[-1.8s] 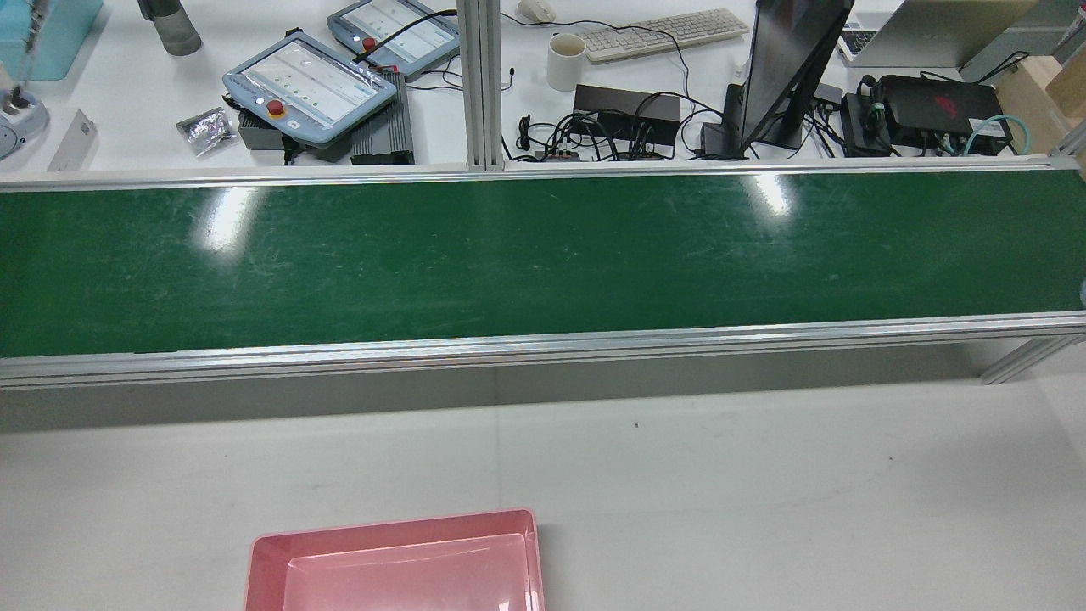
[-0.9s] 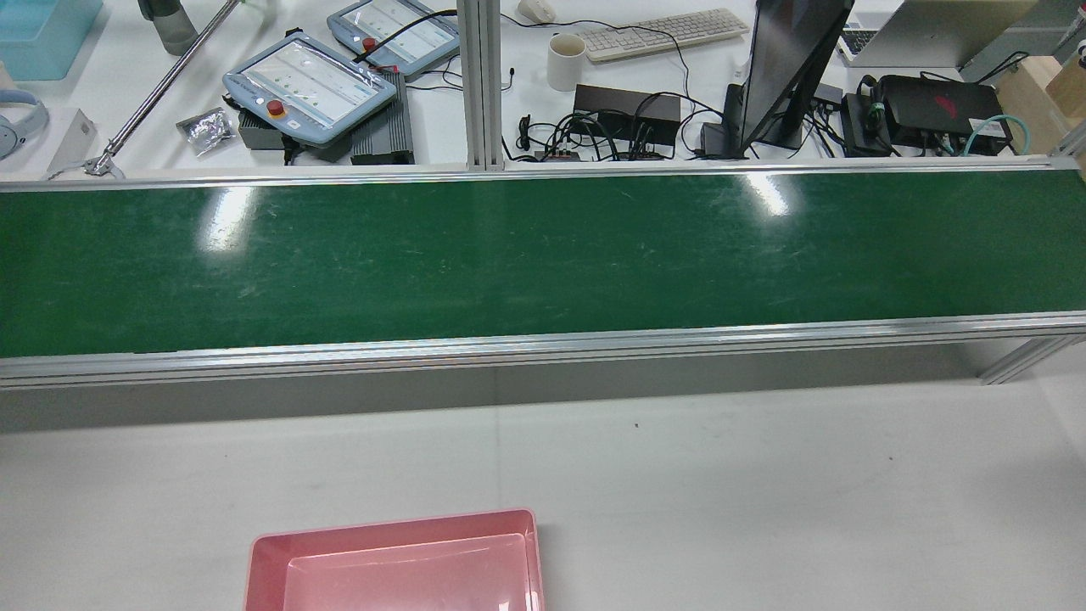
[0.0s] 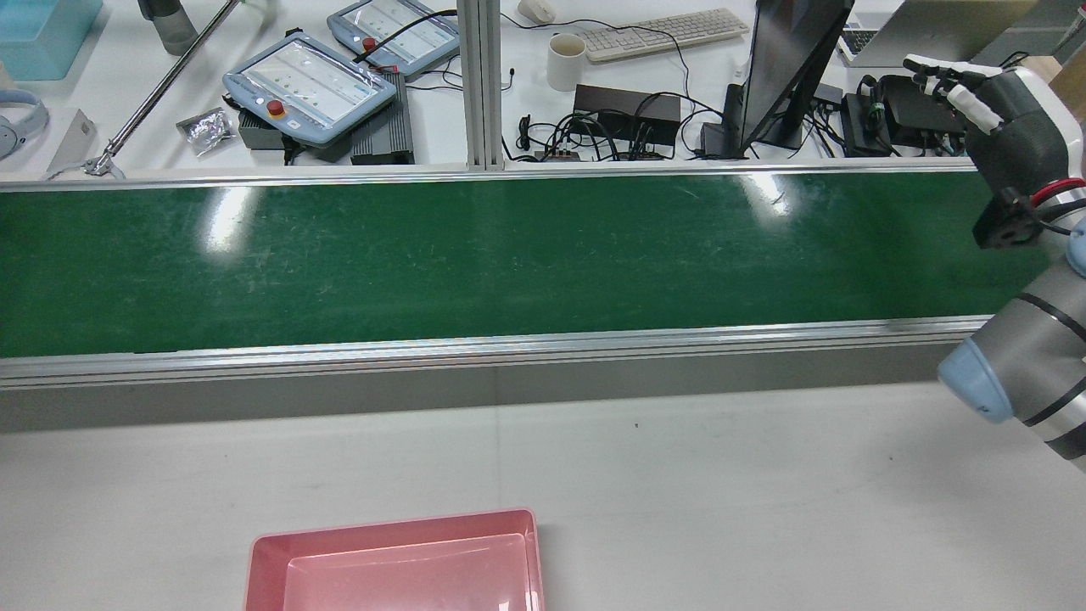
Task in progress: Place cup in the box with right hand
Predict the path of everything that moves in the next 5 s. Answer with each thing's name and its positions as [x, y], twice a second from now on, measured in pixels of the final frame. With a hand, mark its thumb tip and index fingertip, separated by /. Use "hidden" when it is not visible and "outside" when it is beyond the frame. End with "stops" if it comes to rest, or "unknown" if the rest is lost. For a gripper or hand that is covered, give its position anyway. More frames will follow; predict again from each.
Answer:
blue plastic cup: hidden [6, 220] [29, 207] [63, 205] [106, 203] [156, 201] [203, 199] [246, 198] [288, 197] [332, 195] [377, 194]
white and black robot hand: [949, 92]/[906, 61] [824, 150]/[803, 94] [780, 164]/[766, 110] [740, 145]/[734, 108] [730, 130]/[723, 112] [728, 134]/[721, 119] [717, 157]/[720, 114] [707, 177]/[717, 110] [702, 187]/[707, 119] [698, 198]/[702, 132] [694, 208]/[698, 145]

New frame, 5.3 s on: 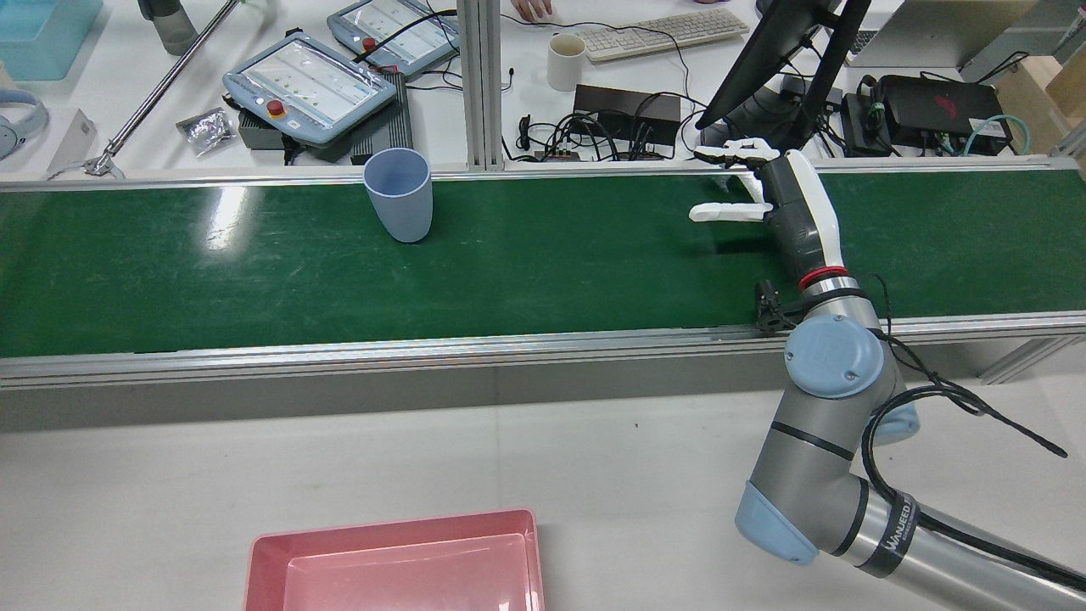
blue plastic cup: [399, 194] [445, 192] [489, 191] [532, 190] [574, 189] [616, 188] [657, 187] [695, 185] [725, 181] [751, 175] [656, 265]
white and black robot hand: [692, 214]/[696, 151] [700, 202]/[701, 143] [703, 195]/[703, 138] [700, 192]/[701, 135] [694, 195]/[697, 138] [689, 200]/[692, 143] [684, 204]/[688, 148] [685, 205]/[695, 149] [701, 203]/[715, 143] [724, 199]/[742, 134] [629, 310]/[632, 225]
human hand on the right: outside [685, 19]/[699, 31] [685, 19]/[700, 31] [685, 19]/[701, 31] [684, 16]/[699, 29] [682, 13]/[696, 27] [675, 11]/[688, 26] [634, 13]/[645, 32] [618, 10]/[628, 24] [613, 4]/[623, 9] outside

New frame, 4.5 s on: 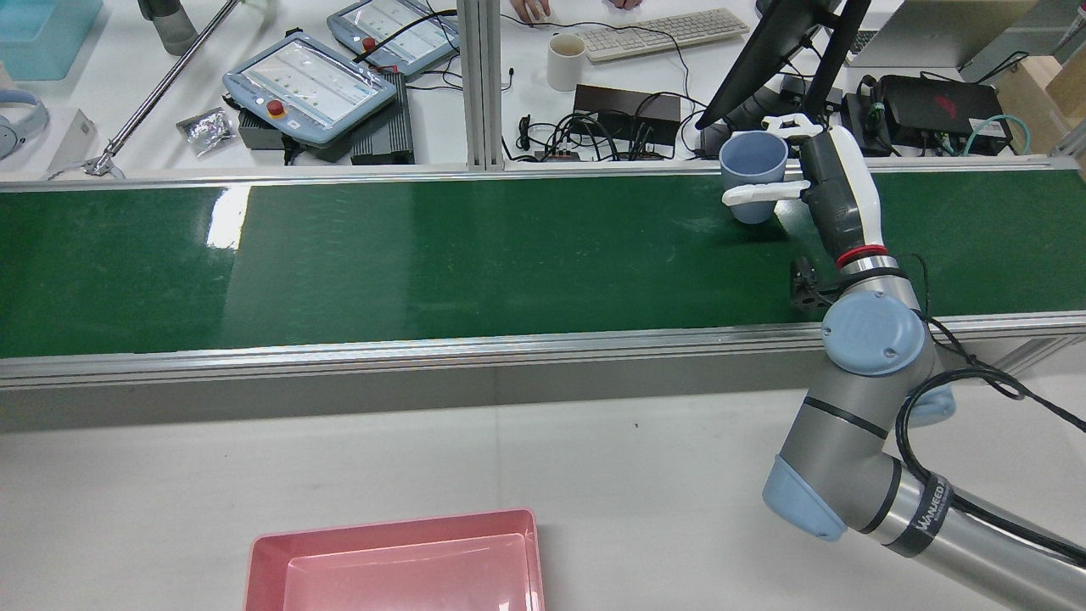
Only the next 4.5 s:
blue plastic cup: [752, 175] [653, 269] [554, 363] [471, 463] [455, 532] hidden hidden hidden [507, 608] [507, 608]
white and black robot hand: [725, 199]/[743, 134] [625, 315]/[627, 228] [526, 431]/[511, 322] [444, 545]/[418, 424] [441, 569]/[422, 478] [448, 547]/[411, 484] [488, 474]/[437, 452] [587, 343]/[527, 344] [741, 182]/[669, 158] [962, 67]/[917, 45]

